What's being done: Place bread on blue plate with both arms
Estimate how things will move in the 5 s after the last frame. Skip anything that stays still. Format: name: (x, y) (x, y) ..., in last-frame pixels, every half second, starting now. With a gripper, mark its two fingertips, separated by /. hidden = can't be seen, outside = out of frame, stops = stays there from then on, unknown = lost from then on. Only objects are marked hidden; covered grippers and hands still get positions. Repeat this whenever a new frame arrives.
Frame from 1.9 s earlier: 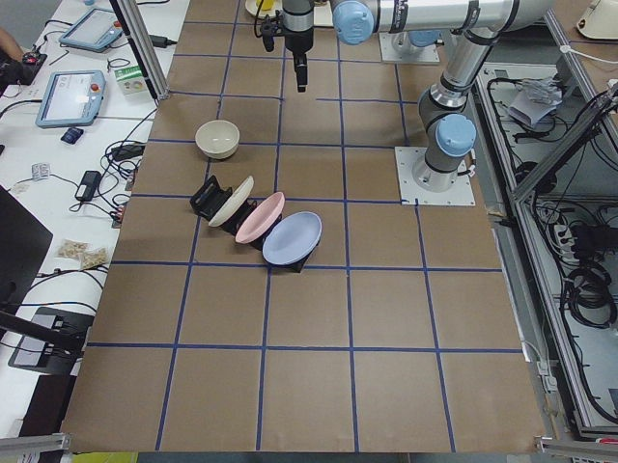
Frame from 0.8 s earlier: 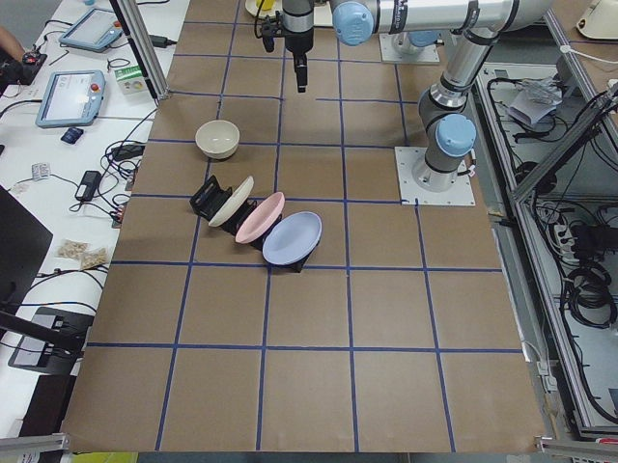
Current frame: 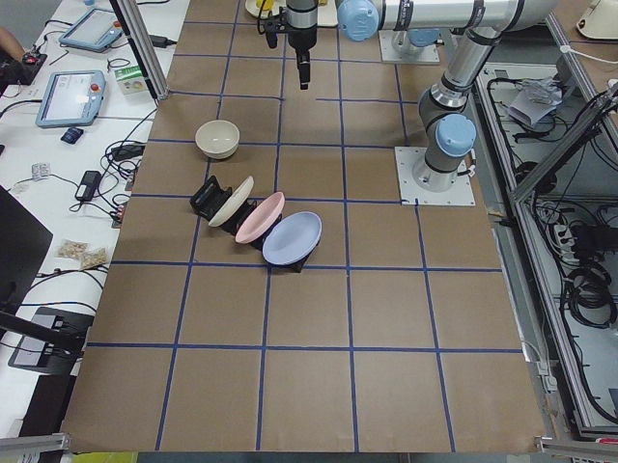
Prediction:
robot's left gripper: (304, 90)/(301, 70) (304, 92)/(301, 71) (297, 111)/(292, 90) (299, 169)/(282, 147) (315, 236)/(295, 212) (303, 261)/(285, 235) (299, 266)/(282, 241) (301, 266)/(284, 241) (302, 266)/(285, 242) (300, 266)/(285, 244) (294, 255)/(293, 253)
robot's right gripper: outside outside outside outside outside outside outside outside outside outside (312, 2)/outside

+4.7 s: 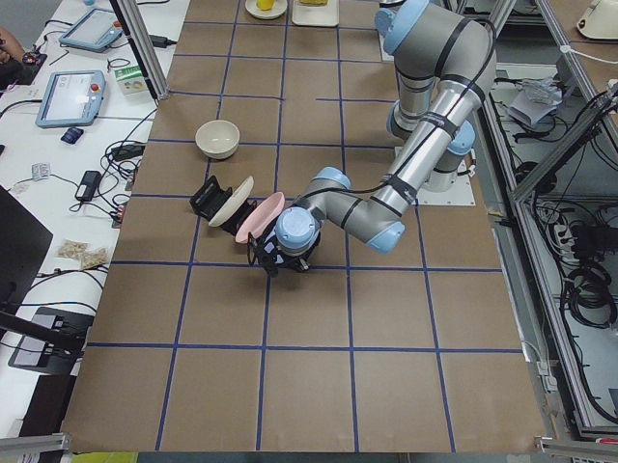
blue plate: (292, 238) (294, 235) (297, 231) (318, 223) (299, 187) (280, 149) (272, 119) (277, 96) (283, 80) (283, 84) (282, 86)
yellow ridged bread: (313, 1) hidden hidden hidden hidden hidden hidden hidden hidden hidden (296, 6)
robot's left gripper: (298, 262)/(288, 247) (294, 255)/(292, 253) (298, 251)/(297, 250) (318, 246)/(317, 245) (319, 214)/(319, 213) (289, 173)/(289, 172) (256, 125)/(256, 124) (255, 107)/(255, 106) (267, 96)/(267, 96) (276, 95)/(276, 94) (275, 97)/(274, 95)
robot's right gripper: outside (312, 4)/outside (312, 6)/outside (313, 4)/outside outside outside outside outside outside (295, 1)/outside (294, 12)/(294, 11)

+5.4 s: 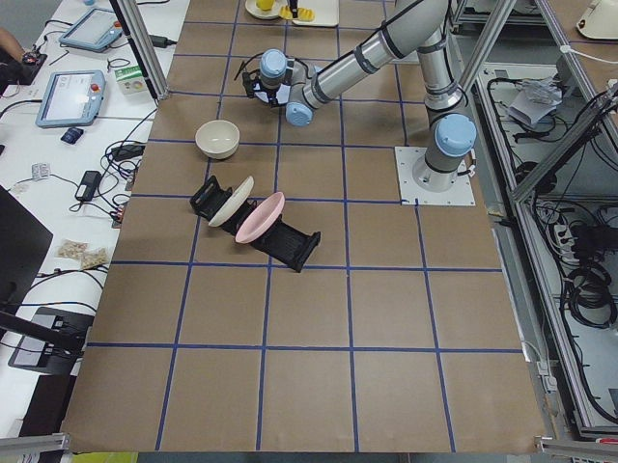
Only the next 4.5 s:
yellow ridged bread: (297, 14) hidden hidden hidden (280, 84) stops
robot's left gripper: (271, 102)/(267, 88) (260, 120)/(253, 99) (260, 128)/(253, 109) (266, 99)/(258, 80) (286, 90)/(279, 70) (299, 90)/(295, 71) (307, 90)/(303, 70) stops
robot's right gripper: (296, 21)/(296, 20) (293, 38)/(293, 37) (288, 70)/(288, 69) (281, 82)/(281, 81) (280, 87)/(282, 83) (272, 78)/(275, 68) (271, 27)/(275, 15) outside stops

